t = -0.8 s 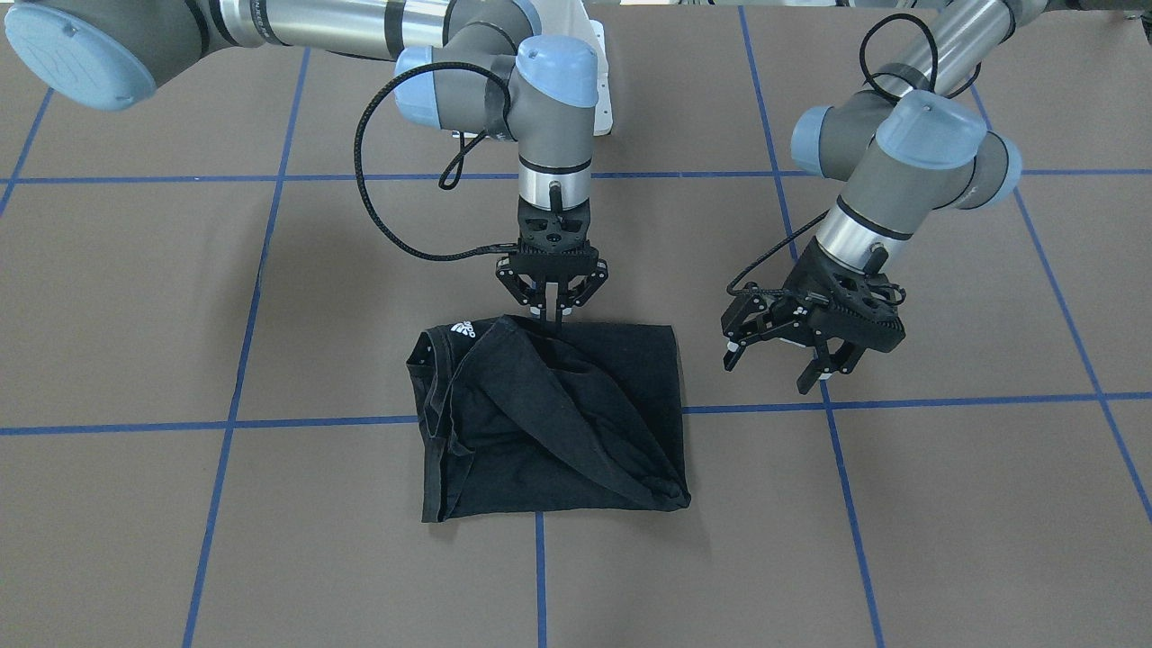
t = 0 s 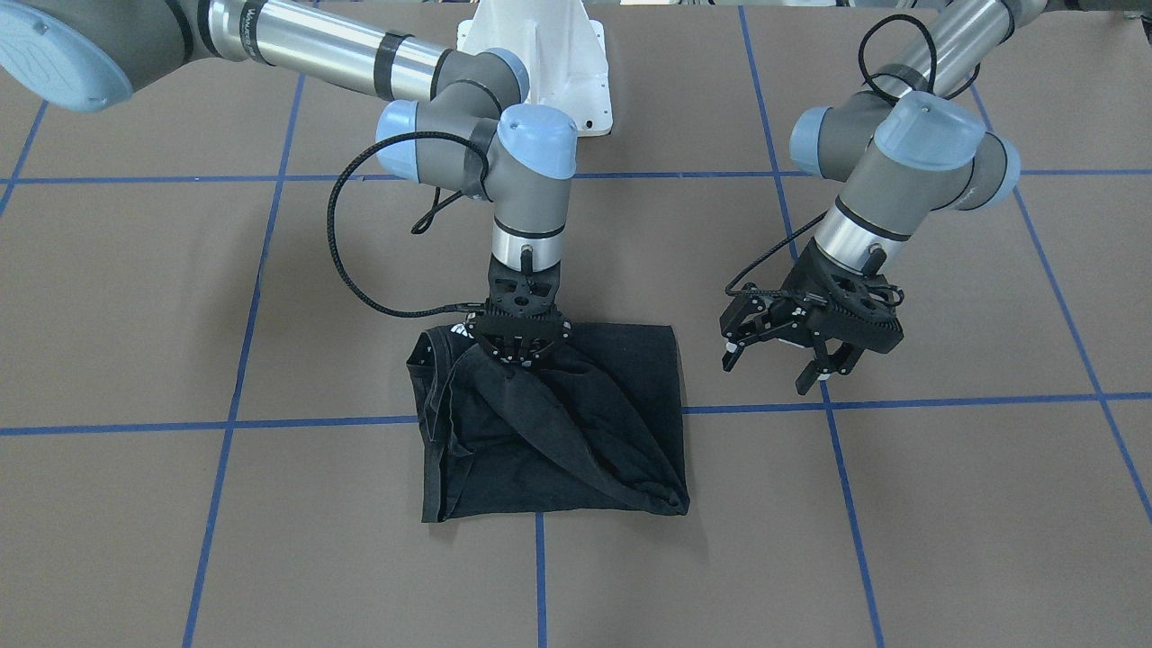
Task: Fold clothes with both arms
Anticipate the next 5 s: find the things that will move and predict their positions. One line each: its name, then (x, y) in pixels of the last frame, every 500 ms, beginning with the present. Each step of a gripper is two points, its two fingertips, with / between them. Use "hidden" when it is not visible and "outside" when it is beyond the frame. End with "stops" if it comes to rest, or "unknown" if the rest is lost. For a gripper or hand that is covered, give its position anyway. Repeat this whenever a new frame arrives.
robot's left gripper: (796, 390)/(728, 368) (797, 390)/(729, 368) (798, 390)/(730, 367) (807, 385)/(737, 365) (843, 329)/(767, 310) (969, 321)/(883, 299) (1138, 302)/(1048, 289) outside outside outside outside
robot's right gripper: (514, 380)/(514, 380) (487, 470)/(487, 470) (486, 522)/(486, 522) (501, 481)/(501, 481) (425, 412)/(384, 412) (292, 362)/(204, 371) (70, 331)/outside outside outside outside outside

